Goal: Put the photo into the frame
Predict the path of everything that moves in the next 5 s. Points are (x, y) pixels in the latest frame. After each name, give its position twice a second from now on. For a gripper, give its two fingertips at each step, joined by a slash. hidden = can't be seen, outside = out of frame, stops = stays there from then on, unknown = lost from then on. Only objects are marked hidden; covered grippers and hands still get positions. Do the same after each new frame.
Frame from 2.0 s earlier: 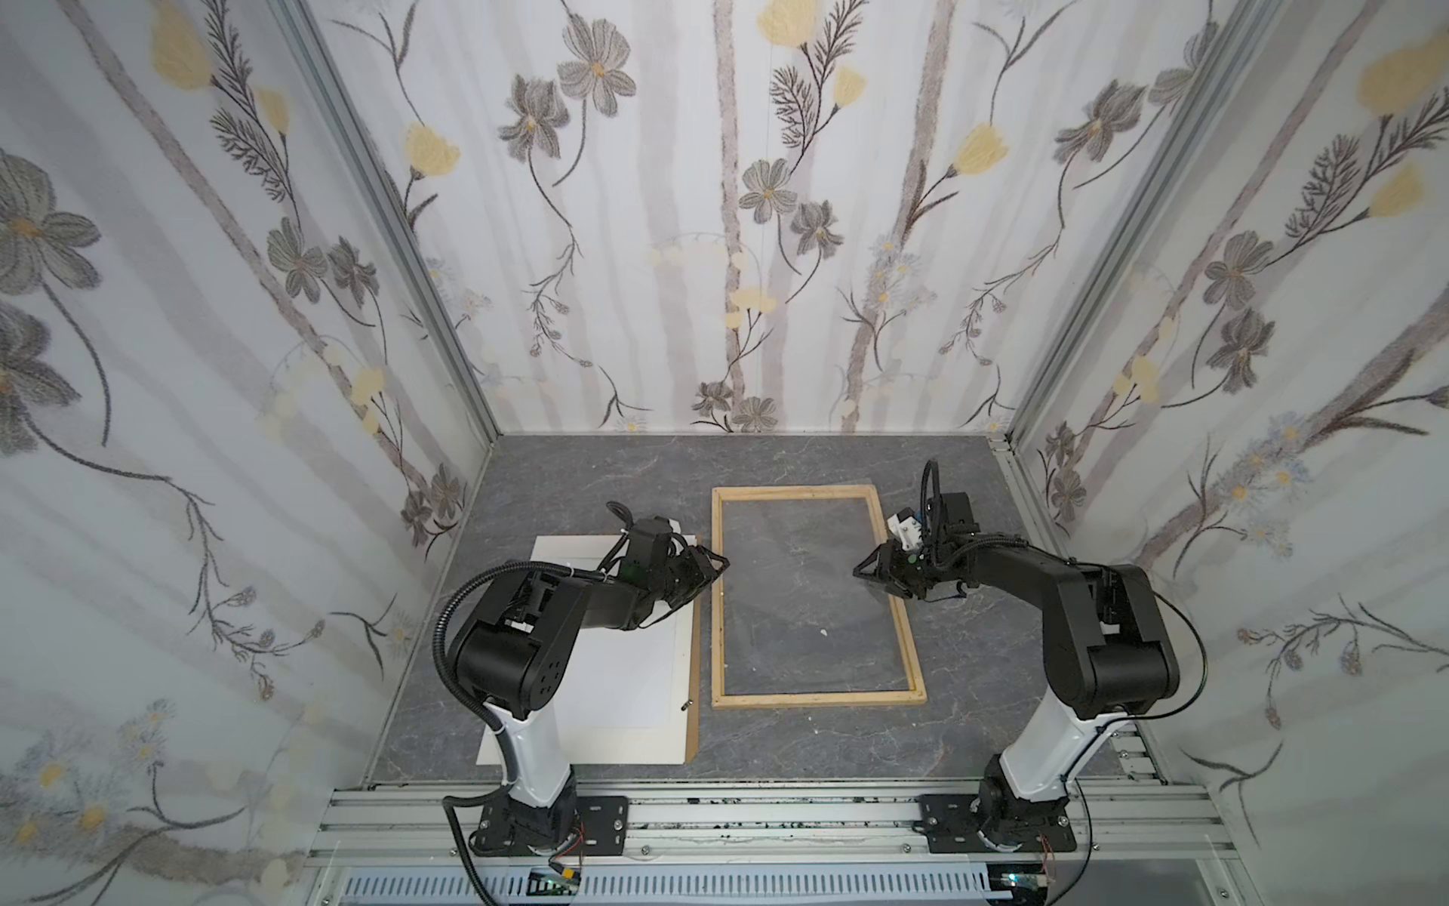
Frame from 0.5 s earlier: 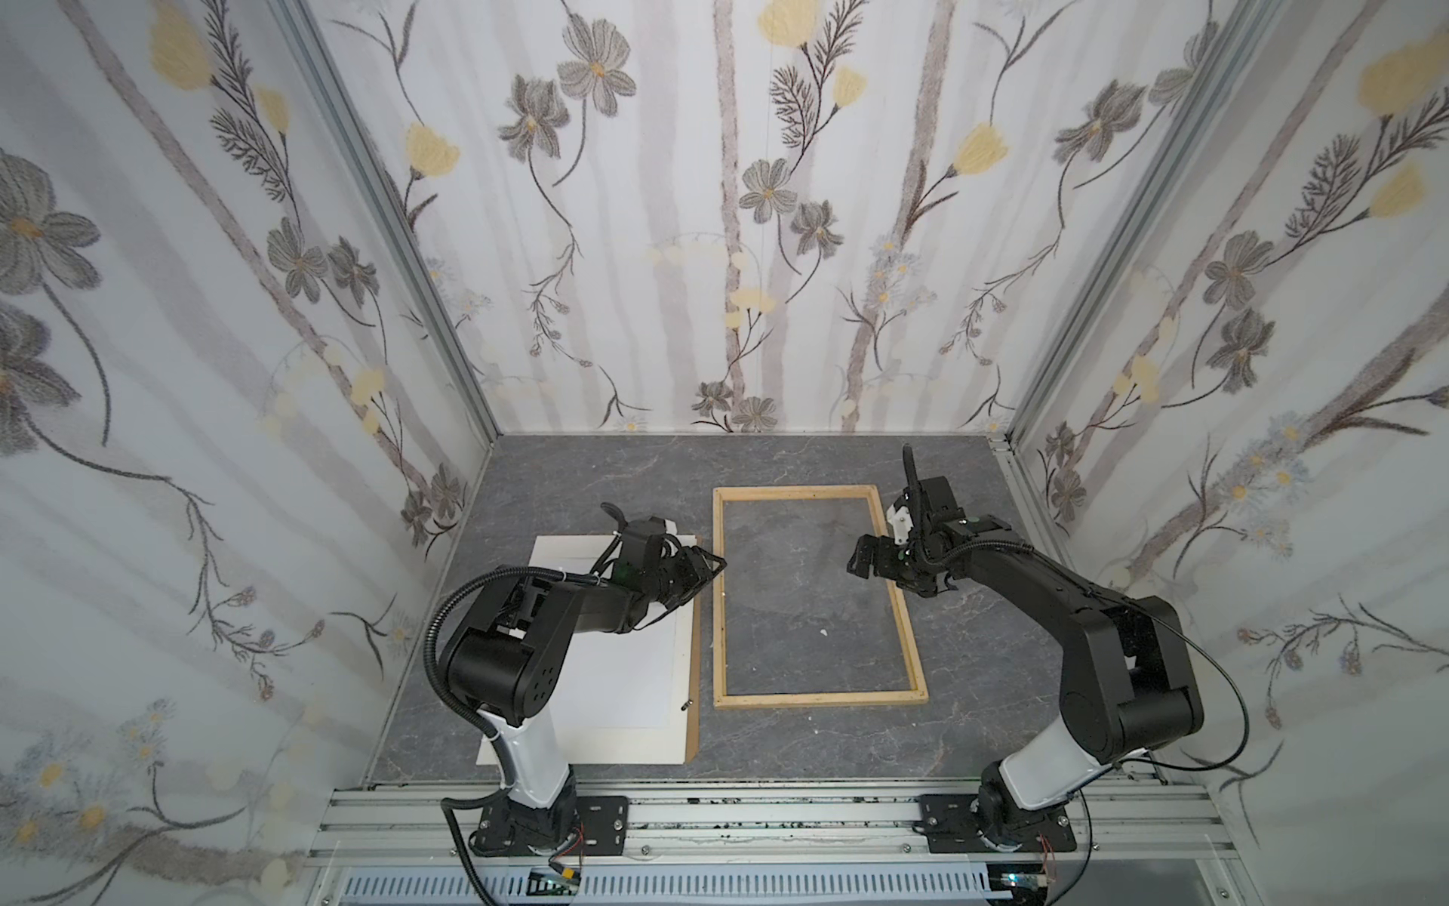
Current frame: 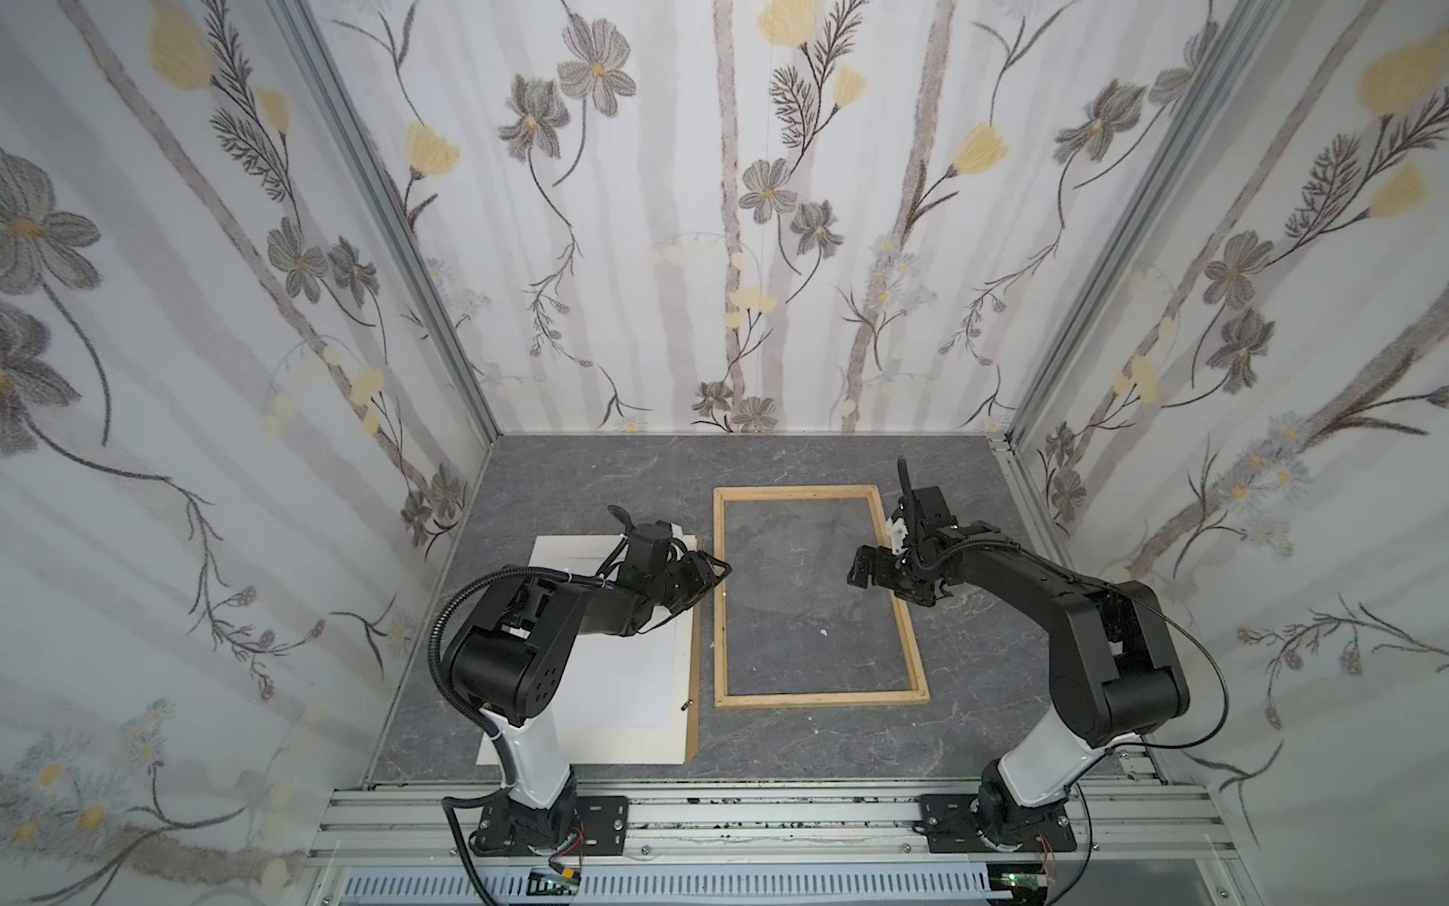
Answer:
robot's left gripper: (714, 579)/(730, 566) (721, 584)/(737, 572) (733, 579)/(750, 567) (619, 535)/(641, 515) (533, 591)/(555, 562) (527, 600)/(549, 572) (527, 606)/(550, 577) (545, 603)/(567, 578) (566, 607)/(586, 582) (530, 597)/(554, 569) (527, 610)/(552, 582)
robot's right gripper: (851, 578)/(895, 591) (886, 565)/(924, 578) (895, 560)/(925, 570) (819, 537)/(858, 548) (688, 588)/(722, 589) (661, 611)/(695, 613) (654, 610)/(687, 614) (656, 602)/(688, 608) (660, 590)/(692, 598) stops

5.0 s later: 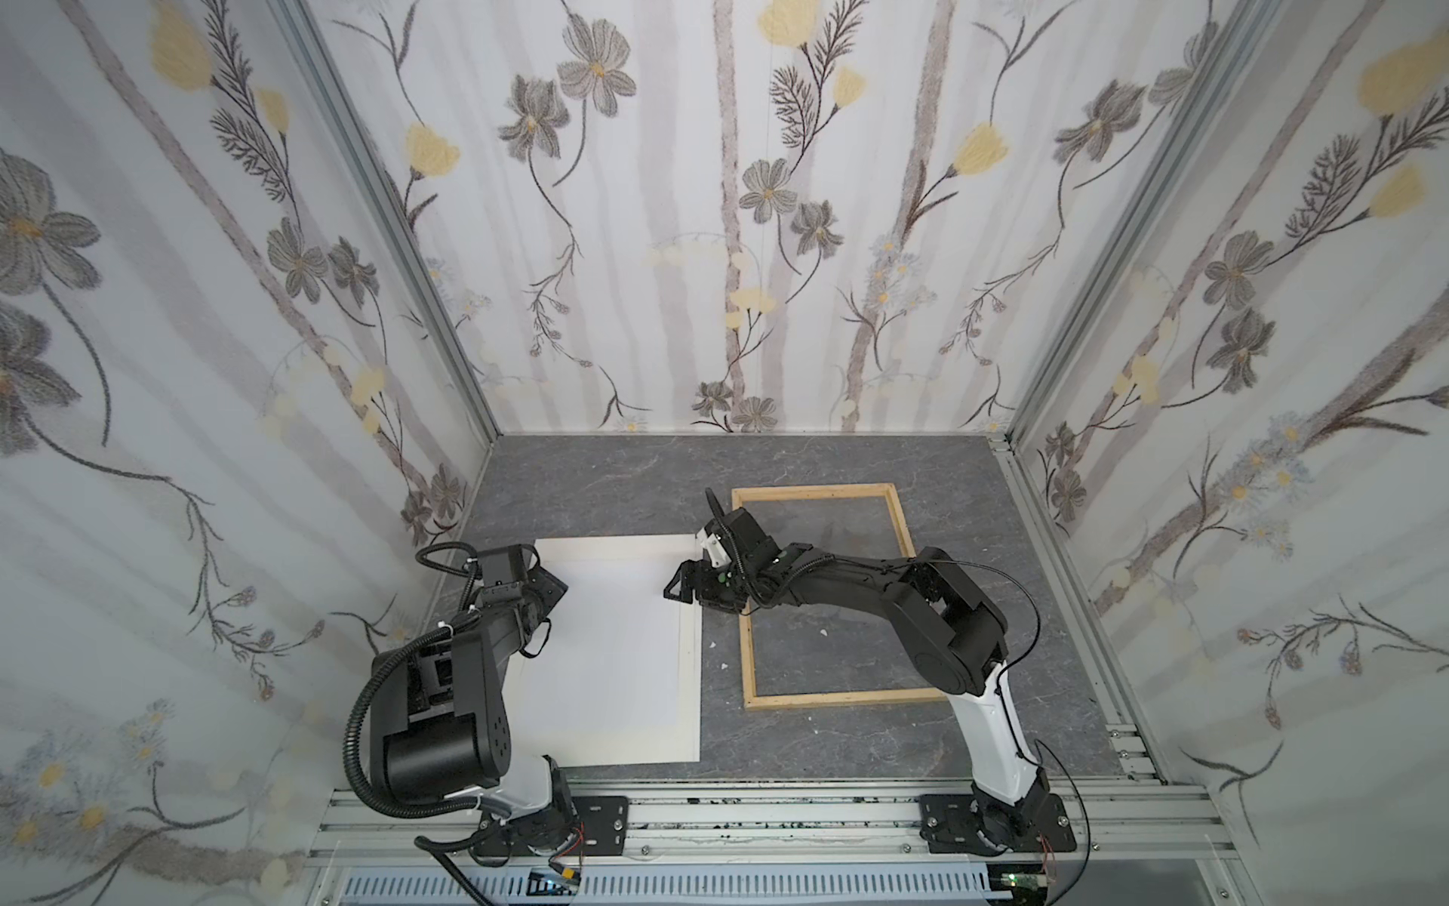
cream mat border: (605, 643) (602, 634) (616, 625) (618, 624) (620, 623) (613, 588) (689, 531) (781, 558) (794, 576) (804, 587) (808, 585)
robot's left gripper: (527, 610)/(552, 582) (535, 600)/(558, 574) (548, 596)/(569, 572) (551, 597)/(572, 573) (544, 605)/(565, 577) (510, 572)/(543, 533) (496, 531)/(543, 496) (539, 525)/(590, 499) (552, 530)/(602, 505) (559, 539)/(607, 513) (559, 540)/(607, 515)
robot's right gripper: (665, 592)/(698, 600) (660, 587)/(691, 596) (659, 577)/(687, 587) (665, 570)/(687, 576) (681, 570)/(684, 571) (657, 528)/(657, 528) (721, 463)/(721, 463) (832, 480)/(832, 480) (860, 498)/(860, 498) (863, 518)/(863, 518) (875, 504)/(876, 504)

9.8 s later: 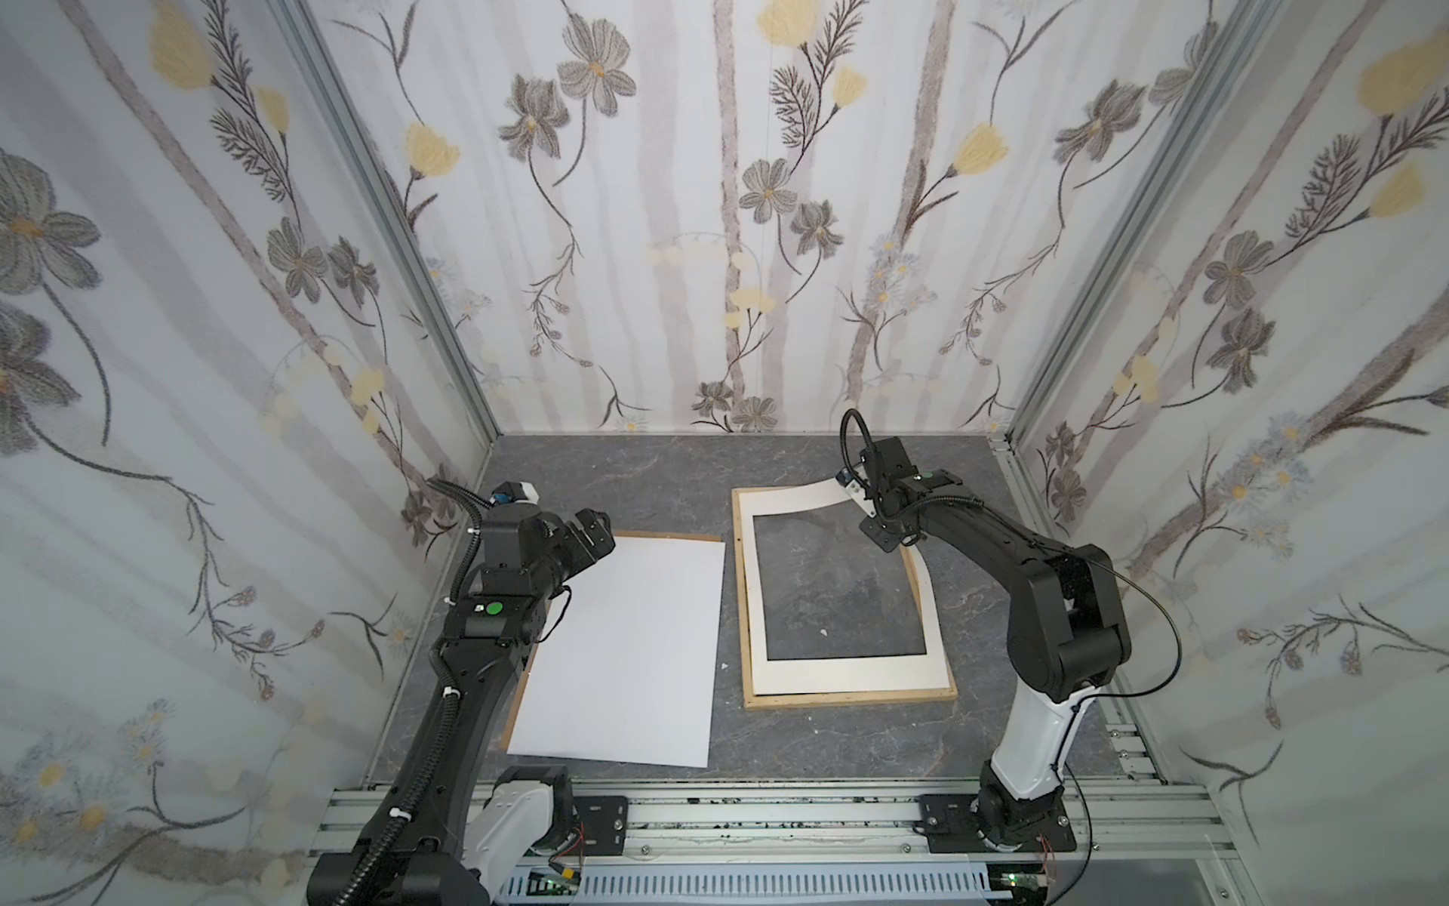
robot's left gripper: (559, 544)/(608, 518) (559, 544)/(607, 518) (559, 543)/(607, 517) (563, 552)/(610, 525) (567, 575)/(611, 546) (556, 584)/(594, 550) (554, 595)/(590, 559) (551, 595)/(588, 559) (550, 600)/(587, 564) (554, 606)/(590, 570) (558, 612)/(593, 576)
robot's right gripper: (889, 523)/(891, 522) (887, 535)/(910, 513) (886, 527)/(913, 502) (855, 510)/(903, 491) (820, 527)/(864, 529) (735, 546)/(775, 542) (686, 555)/(731, 554) (672, 581)/(712, 585) (681, 599)/(720, 608) (688, 590)/(726, 601) (680, 584)/(717, 596)

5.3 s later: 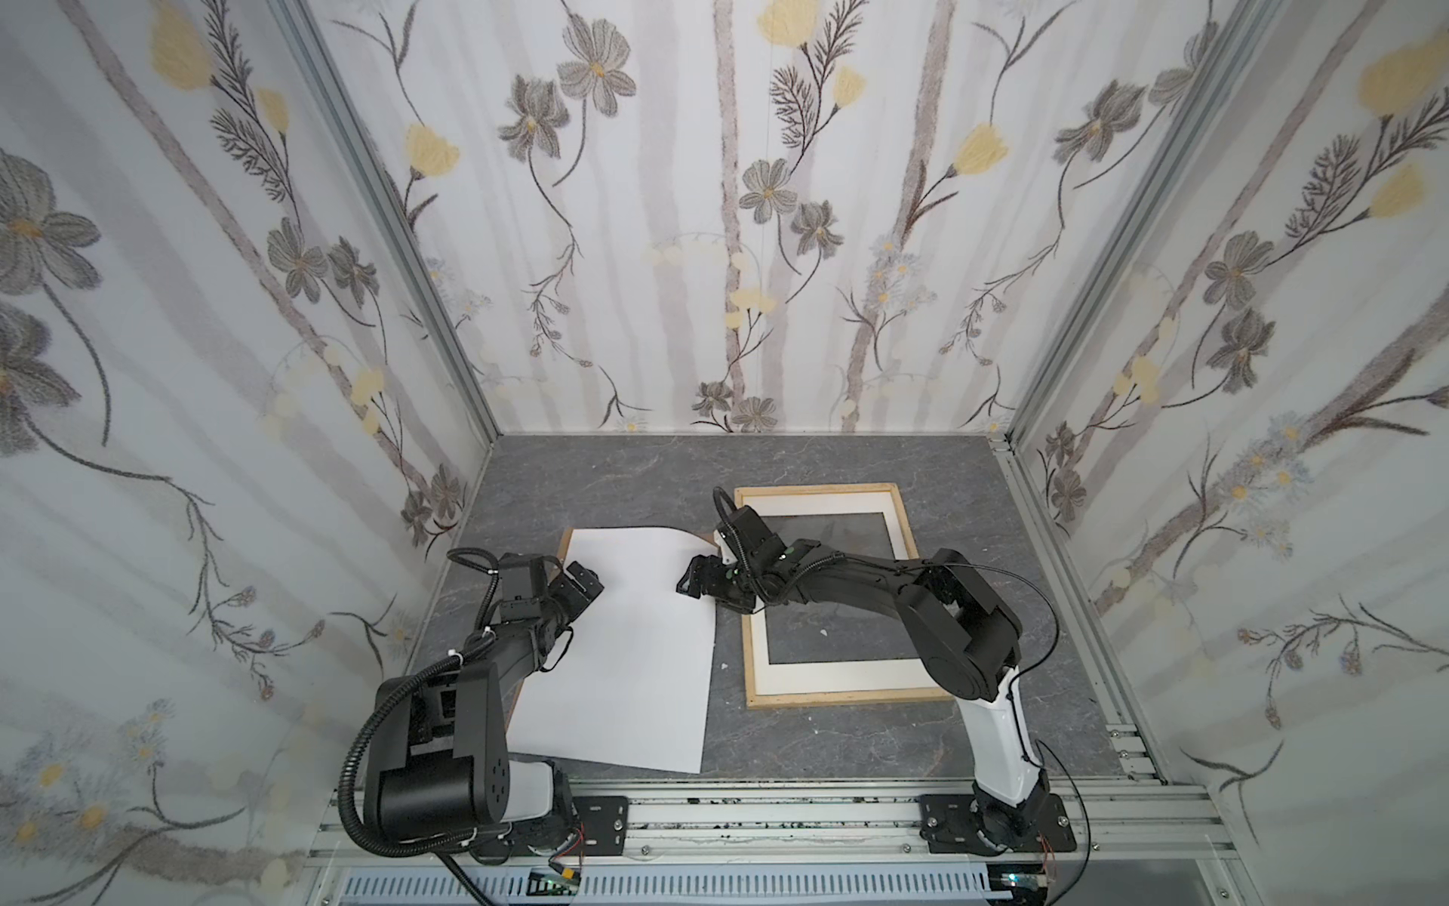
white photo sheet: (623, 646) (618, 646) (614, 648) (605, 639) (635, 611) (727, 580) (783, 591) (810, 592) (824, 588) (830, 587) (835, 587)
robot's left gripper: (559, 611)/(595, 576) (561, 611)/(597, 576) (561, 613)/(596, 577) (550, 589)/(587, 554) (529, 558)/(570, 522) (526, 551)/(568, 516) (532, 554)/(574, 519) (540, 556)/(582, 522) stops
robot's right gripper: (677, 586)/(711, 598) (663, 576)/(690, 590) (670, 589)/(685, 594) (676, 583)/(676, 583) (667, 521)/(667, 521) (767, 500)/(767, 500) (823, 517)/(823, 517) (858, 516)/(858, 516) (872, 518)/(872, 518) stops

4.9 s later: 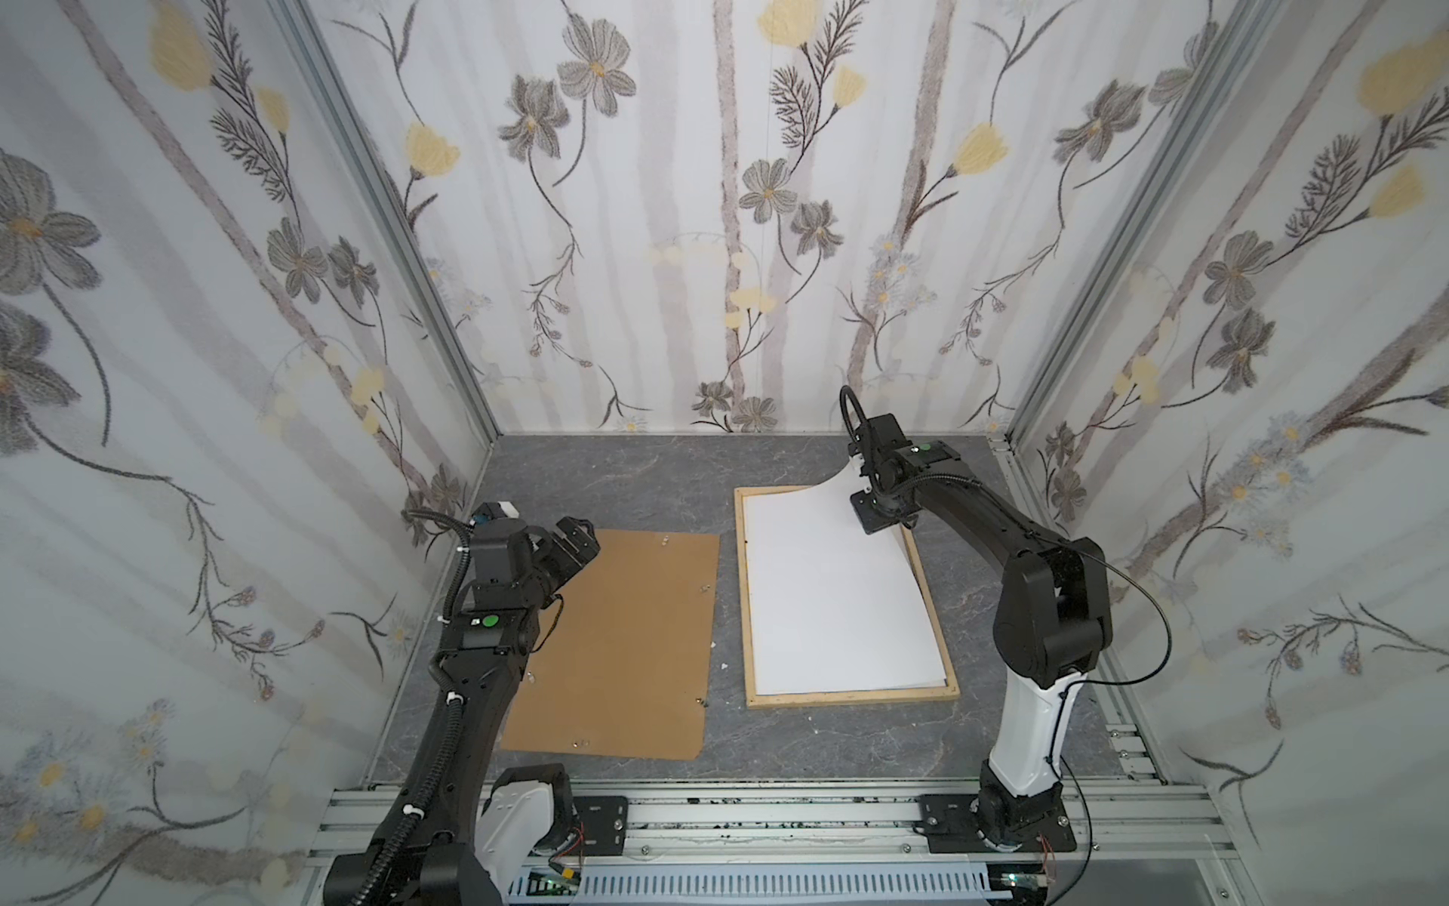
robot's left gripper: (548, 558)/(590, 524) (550, 558)/(591, 525) (551, 558)/(592, 525) (551, 557)/(593, 524) (550, 557)/(592, 524) (550, 557)/(592, 523) (563, 561)/(605, 529) (577, 579)/(618, 548) (532, 590)/(567, 550) (526, 610)/(561, 569) (542, 602)/(579, 565)
robot's right gripper: (879, 514)/(879, 514) (879, 515)/(879, 515) (876, 521)/(876, 521) (878, 525)/(883, 524) (872, 528)/(909, 520) (874, 521)/(924, 513) (859, 526)/(909, 524) (778, 531)/(818, 529) (673, 596)/(717, 593) (666, 615)/(714, 616) (667, 600)/(715, 606)

